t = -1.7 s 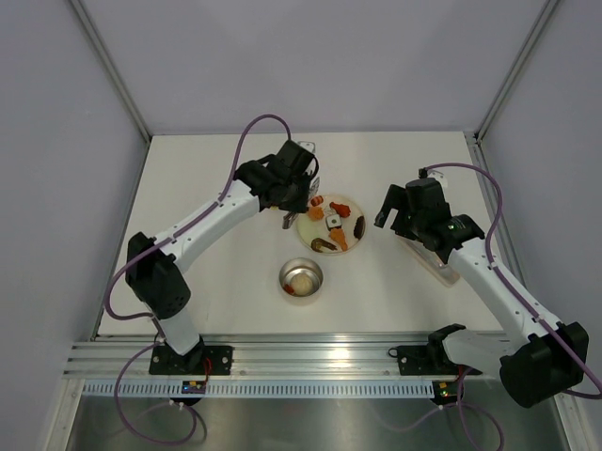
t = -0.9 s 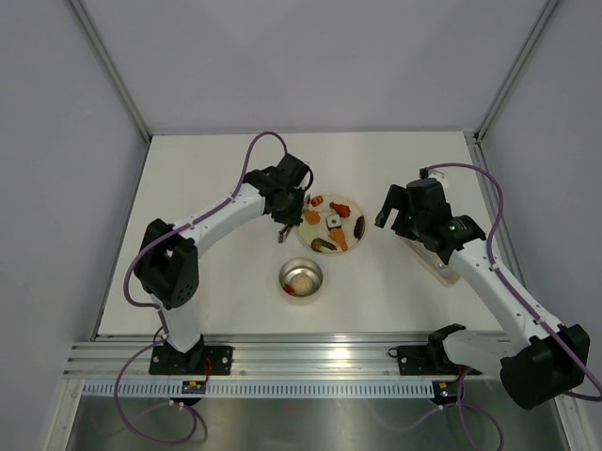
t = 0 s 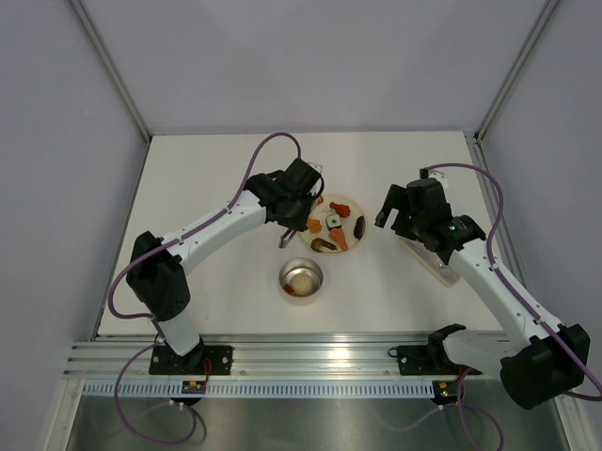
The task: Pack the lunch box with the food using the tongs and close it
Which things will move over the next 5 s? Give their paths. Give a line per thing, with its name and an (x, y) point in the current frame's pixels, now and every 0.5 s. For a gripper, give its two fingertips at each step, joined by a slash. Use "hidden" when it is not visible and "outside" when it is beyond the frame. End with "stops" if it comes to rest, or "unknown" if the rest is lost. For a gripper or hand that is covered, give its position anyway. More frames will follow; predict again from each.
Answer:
metal tongs: (300, 224) (304, 216) (307, 210) (308, 209) (307, 210) (301, 205) (276, 240) (265, 273) (266, 277) (268, 270) (254, 243)
red striped sausage: (317, 200) (317, 200) hidden hidden hidden (315, 184) (300, 222) (292, 255) (290, 270) (290, 275) (290, 275)
robot's left gripper: (296, 225)/(301, 227) (294, 214)/(305, 217) (295, 212)/(307, 217) (296, 211)/(310, 216) (297, 212)/(308, 217) (298, 212)/(305, 215) (272, 233)/(280, 236) (260, 276)/(267, 279) (259, 281)/(268, 285) (257, 276)/(270, 282) (255, 253)/(268, 257)

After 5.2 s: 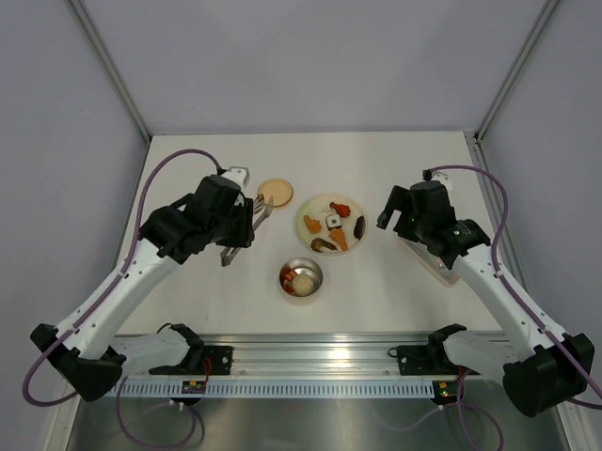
metal tongs: (246, 230) (204, 186) (203, 205) (207, 212) stops
round beige lid: (275, 193) (275, 193) (275, 193) (275, 193) (275, 193) (275, 193) (271, 203) (269, 210) (290, 224) (294, 224) (297, 223)
robot's left gripper: (240, 234)/(253, 235) (206, 201)/(218, 198) (189, 211)/(215, 200) (193, 197)/(223, 186) (247, 187)/(267, 183) (250, 197)/(263, 193) (256, 203)/(256, 203) (249, 210)/(250, 209) (270, 222)/(270, 222) (277, 224)/(277, 224) (270, 224)/(284, 223)
robot's right gripper: (380, 218)/(411, 229) (379, 219)/(410, 230) (381, 220)/(411, 231) (380, 221)/(411, 232) (381, 221)/(412, 232) (382, 222)/(413, 233) (383, 222)/(415, 233) (376, 223)/(406, 234) (324, 221)/(349, 227) (305, 221)/(318, 224) (307, 220)/(311, 221)

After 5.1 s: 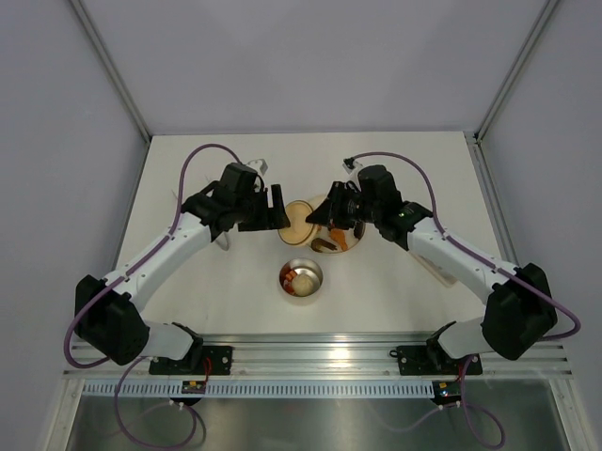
round beige lid: (297, 223) (321, 204) (320, 220) (317, 219) (312, 218) (311, 219) (311, 219) (304, 222) (298, 226) (297, 240) (302, 267)
robot's left gripper: (265, 225)/(289, 223) (267, 222)/(294, 231) (296, 226)/(318, 250) (296, 221)/(316, 244) (297, 224)/(311, 242) (300, 229)/(304, 235) (297, 227)/(302, 233) (284, 223)/(289, 227) (287, 224)/(291, 227) (290, 235)/(293, 236) (293, 259)/(295, 258)
robot's right gripper: (309, 219)/(312, 220) (329, 200)/(334, 202) (322, 212)/(327, 215) (310, 218)/(314, 221) (309, 217)/(314, 220) (309, 217)/(313, 220) (308, 206)/(327, 224) (345, 197)/(365, 218) (370, 202)/(392, 221) (378, 209)/(402, 227) (379, 217)/(404, 233)

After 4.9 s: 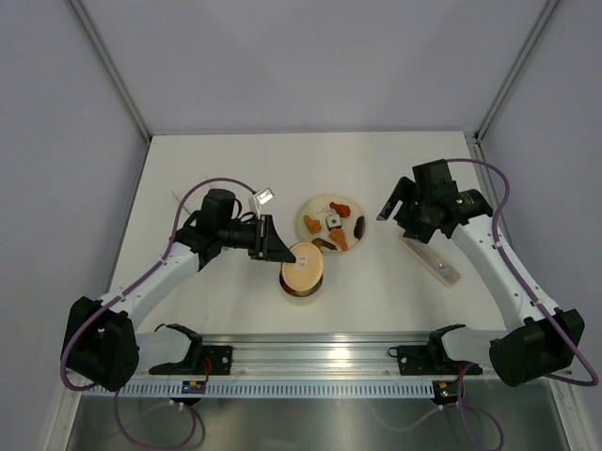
robot's left gripper: (293, 258)/(295, 258) (294, 261)/(296, 260) (293, 264)/(295, 262) (290, 268)/(294, 265) (281, 269)/(290, 266) (274, 265)/(281, 264) (275, 266)/(278, 266) (278, 267)/(279, 267) (280, 267)/(280, 267) (282, 267)/(283, 267) (280, 259)/(280, 259)
robot's right gripper: (379, 217)/(404, 233) (379, 218)/(404, 233) (379, 219)/(404, 235) (379, 220)/(404, 235) (378, 219)/(403, 235) (376, 218)/(401, 233) (375, 218)/(399, 234) (374, 217)/(398, 232) (374, 218)/(398, 233) (374, 219)/(398, 235) (346, 234)/(372, 242)

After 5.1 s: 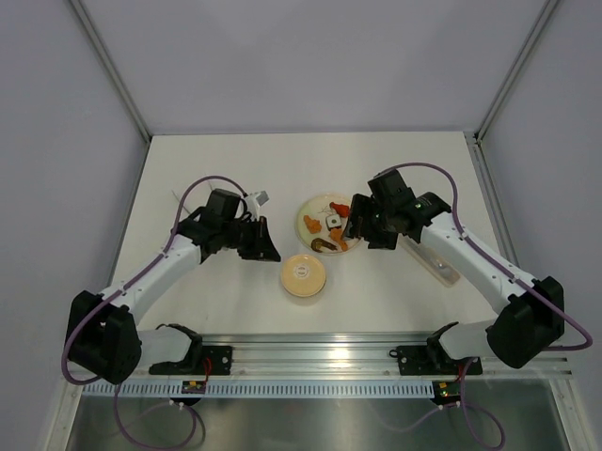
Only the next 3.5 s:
robot's left gripper: (279, 258)/(280, 258) (285, 255)/(301, 261) (290, 262)/(306, 270) (293, 264)/(310, 273) (299, 269)/(316, 276) (299, 263)/(315, 271) (301, 276)/(316, 283) (262, 212)/(299, 223)
robot's right gripper: (342, 238)/(368, 245) (344, 237)/(373, 244) (349, 236)/(379, 243) (350, 237)/(380, 244) (350, 237)/(380, 244) (350, 237)/(380, 244) (350, 236)/(380, 244) (370, 223)/(402, 234)

